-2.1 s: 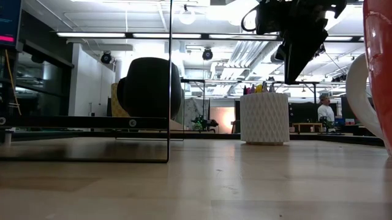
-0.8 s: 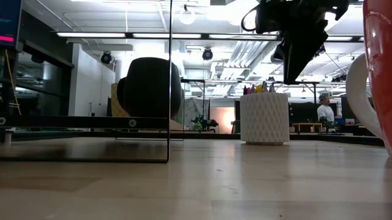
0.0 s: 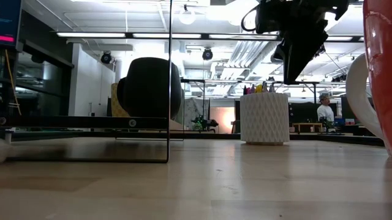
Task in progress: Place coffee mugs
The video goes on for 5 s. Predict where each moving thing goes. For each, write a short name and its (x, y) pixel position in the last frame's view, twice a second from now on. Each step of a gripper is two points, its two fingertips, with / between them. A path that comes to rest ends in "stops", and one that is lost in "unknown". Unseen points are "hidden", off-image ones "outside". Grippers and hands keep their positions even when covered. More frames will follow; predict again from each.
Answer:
red and white lattice mug: (1, 150) (3, 138) (7, 127) (8, 131) (6, 142) (4, 148) (4, 135) (9, 119) hidden hidden hidden

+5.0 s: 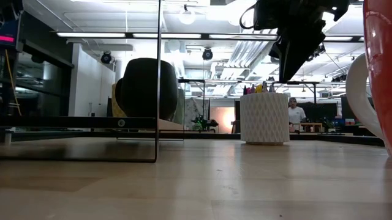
red and white lattice mug: hidden (12, 62) (40, 57) (64, 62) (72, 75) (76, 77) (79, 78) stops
robot's left gripper: outside outside (15, 37)/(15, 36) (57, 43)/(57, 42) (59, 50)/(59, 49) (63, 52)/(63, 51) (65, 53)/(63, 49) (73, 41)/(70, 36) (84, 23)/(82, 17) (76, 20)/(72, 14) (80, 15)/(76, 9)

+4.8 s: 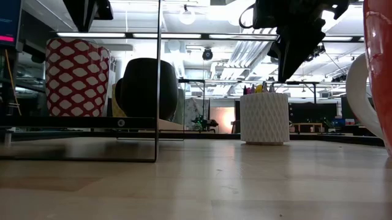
red and white lattice mug: (78, 80) (78, 80) (79, 81) (80, 82) (82, 84) (85, 86) (90, 88) (90, 88) (90, 88) (94, 90) (98, 92)
robot's left gripper: (82, 22)/(79, 16) (77, 17)/(72, 10) (83, 20)/(79, 13) (69, 34)/(64, 28) (52, 53)/(46, 49) (66, 68)/(62, 66) (72, 61)/(68, 58) (66, 47)/(62, 43) (72, 51)/(68, 48) (65, 68)/(60, 66) (82, 73)/(79, 72)

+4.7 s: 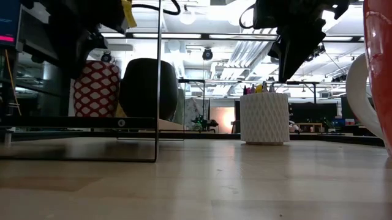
red and white lattice mug: (96, 91) (99, 92) (100, 94) (102, 94) (104, 95) (106, 96) (110, 97) stops
robot's left gripper: (74, 71)/(71, 69) (87, 75)/(84, 74) (68, 72)/(65, 71) (81, 74)/(78, 74) (77, 75)/(74, 74) (79, 74)/(76, 74) (89, 76)/(87, 76) (67, 73)/(64, 72) (34, 35)/(30, 32) (1, 58)/outside (11, 80)/(8, 78)
robot's right gripper: (286, 79)/(283, 82) (286, 79)/(283, 82) (286, 79)/(283, 82) (287, 79)/(284, 82) (287, 79)/(284, 82) (287, 79)/(284, 82) (287, 79)/(284, 82) (287, 79)/(284, 82) (303, 83)/(299, 85) (317, 79)/(313, 83) (323, 86)/(319, 87)

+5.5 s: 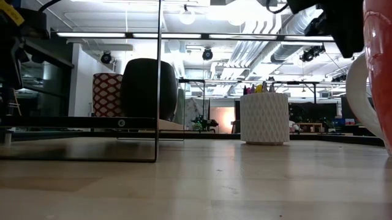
white mug with red leaf pattern: hidden hidden hidden hidden (325, 84) (234, 23) (189, 5) (163, 8) (158, 21) (152, 34) (149, 45)
robot's left gripper: (14, 80)/(12, 78) (14, 81)/(11, 79) (14, 81)/(11, 79) (14, 81)/(11, 79) (14, 81)/(11, 79) (6, 80)/(2, 78) (2, 77)/outside stops
robot's right gripper: (357, 53)/(351, 57) outside/(390, 69) outside outside (317, 83)/(317, 83) (224, 24)/(224, 24) outside (160, 12)/(160, 12) (155, 19)/(155, 19) (149, 32)/(149, 32) (148, 58)/(148, 58)

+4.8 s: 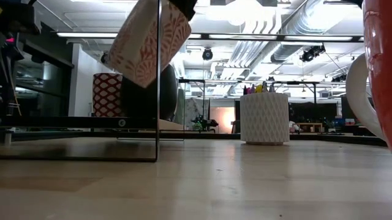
white mug with red leaf pattern: (149, 42) (150, 51) (151, 59) (153, 68) (154, 68) (156, 68) (157, 71) (150, 75) (148, 78) stops
robot's right gripper: (148, 48)/(148, 48) (148, 62)/(148, 62) (149, 74)/(149, 74) (152, 76)/(152, 76) (155, 76)/(155, 76) (157, 76)/(157, 76) (159, 81)/(159, 81) (154, 78)/(154, 80) (147, 66)/(147, 69) (132, 32)/(132, 36) outside

